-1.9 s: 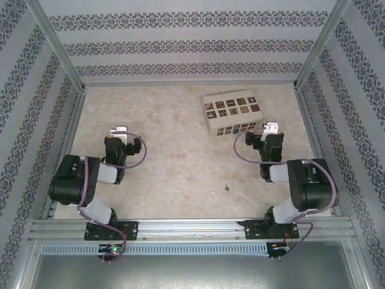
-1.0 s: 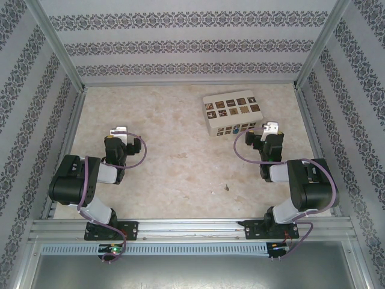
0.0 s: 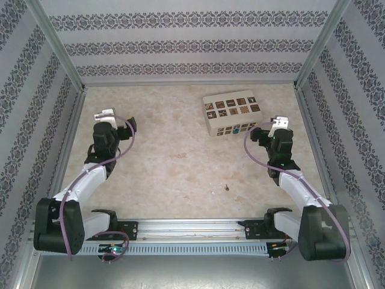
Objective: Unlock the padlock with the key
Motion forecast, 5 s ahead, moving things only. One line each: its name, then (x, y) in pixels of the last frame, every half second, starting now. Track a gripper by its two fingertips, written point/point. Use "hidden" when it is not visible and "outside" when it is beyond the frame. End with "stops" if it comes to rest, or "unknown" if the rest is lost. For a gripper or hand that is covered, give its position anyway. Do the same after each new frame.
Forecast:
white box with picture tiles: (233, 113) (233, 113) (233, 113) (232, 114) (231, 116) (227, 119) (211, 127) (195, 135) (189, 138) stops
small blue padlock: (236, 130) (236, 130) (236, 130) (234, 132) (232, 133) (227, 137) (210, 146) (194, 156) (185, 157) stops
robot's left gripper: (108, 122)/(129, 119) (140, 133)/(157, 126) (179, 125)/(195, 119) (197, 119)/(211, 112) (203, 119)/(217, 113) (202, 120)/(216, 113) (184, 128)/(199, 122) (169, 137)/(185, 130) (163, 136)/(178, 128) (150, 126)/(165, 119) (143, 141)/(158, 134)
robot's right gripper: (258, 125)/(280, 128) (266, 114)/(282, 122) (268, 108)/(278, 121) (259, 102)/(268, 114) (251, 104)/(259, 115) (246, 114)/(255, 125) (226, 129)/(237, 138) (209, 140)/(222, 145) (201, 146)/(216, 150) (214, 149)/(230, 151) (220, 182)/(233, 182)

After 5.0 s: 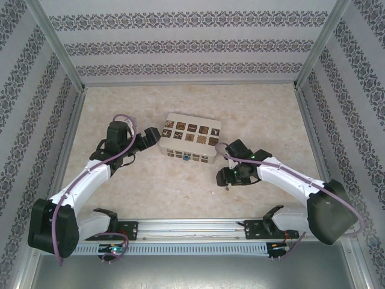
robot's left gripper: (143, 141)/(158, 134) (142, 140)/(157, 133) (141, 141)/(156, 133) (139, 140)/(155, 133) (140, 130)/(156, 123) (157, 121)/(172, 116) (184, 127)/(196, 124) (190, 132)/(198, 129) (191, 132)/(196, 130) (191, 130)/(196, 128) (191, 128)/(196, 125)
robot's right gripper: (220, 182)/(232, 182) (222, 189)/(230, 189) (225, 190)/(230, 190) (227, 188)/(227, 188) (217, 163)/(217, 163) (205, 138)/(205, 138) (200, 135)/(200, 135) (198, 130)/(198, 130) stops

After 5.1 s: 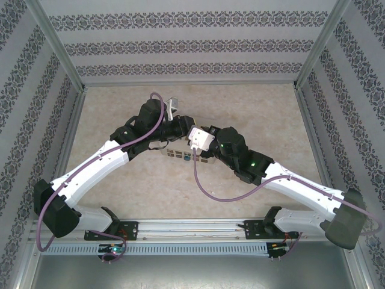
small metal key: hidden hidden hidden hidden hidden (181, 140) (181, 141) (180, 141) (180, 141) (181, 140) (191, 138)
robot's left gripper: (191, 128)/(196, 125) (192, 128)/(196, 126) (196, 126)/(196, 126) (176, 121)/(176, 121) (179, 134)/(179, 134) (180, 139)/(180, 139) (179, 140)/(179, 140) (179, 140)/(179, 140) (179, 140)/(179, 140) (174, 132)/(181, 139) (149, 130)/(166, 135)
robot's right gripper: (197, 131)/(197, 131) (197, 131)/(197, 131) (198, 131)/(198, 130) (202, 135)/(212, 121) (197, 142)/(201, 133) (185, 145)/(186, 139) (181, 146)/(181, 144) (180, 147)/(180, 146) (179, 148)/(180, 147) (181, 145)/(181, 145) (194, 139)/(194, 139)

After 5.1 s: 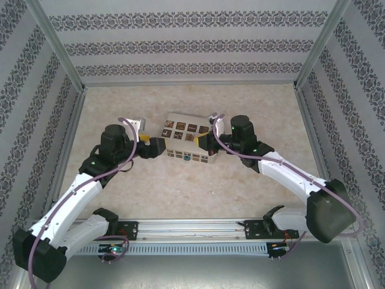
white box with picture tiles: (190, 138) (190, 138) (190, 137) (192, 134) (192, 134) (192, 134) (192, 134) (193, 133) (194, 133) (197, 131) (197, 130)
robot's left gripper: (150, 137)/(165, 140) (163, 153)/(174, 154) (171, 150)/(181, 150) (170, 145)/(181, 145) (174, 154)/(184, 155) (180, 154)/(189, 156) (183, 152)/(191, 153) (185, 153)/(191, 153) (186, 152)/(191, 152) stops

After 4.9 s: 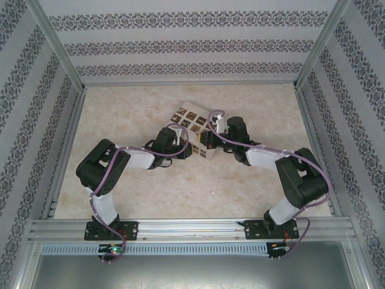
small metal key: (197, 134) (203, 146) (203, 161) (203, 162) (201, 158) (200, 154) (199, 153) (199, 152) (198, 151) (197, 150) (196, 147)
robot's right gripper: (198, 136)/(198, 136) (206, 147)/(206, 147) (205, 168)/(205, 168) (204, 166)/(204, 165) (199, 158)/(199, 158) (200, 155)/(200, 155) (199, 154)/(199, 154) (199, 153)/(199, 153) (198, 152)/(198, 152) (196, 150)/(197, 150) (194, 146)/(194, 146)

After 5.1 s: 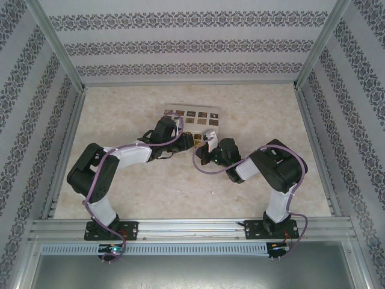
robot's left gripper: (191, 144)/(194, 143) (191, 145)/(194, 144) (191, 149)/(196, 147) (187, 148)/(194, 146) (181, 149)/(187, 146) (182, 150)/(188, 145) (184, 152)/(188, 146) (185, 149)/(188, 145) (185, 149)/(188, 144) (185, 148)/(188, 143) (180, 146)/(183, 139)
robot's right gripper: (194, 146)/(194, 146) (195, 147)/(195, 147) (196, 151)/(196, 151) (198, 153)/(198, 153) (196, 155)/(196, 155) (193, 155)/(193, 155) (191, 154)/(191, 154) (190, 153)/(190, 153) stops

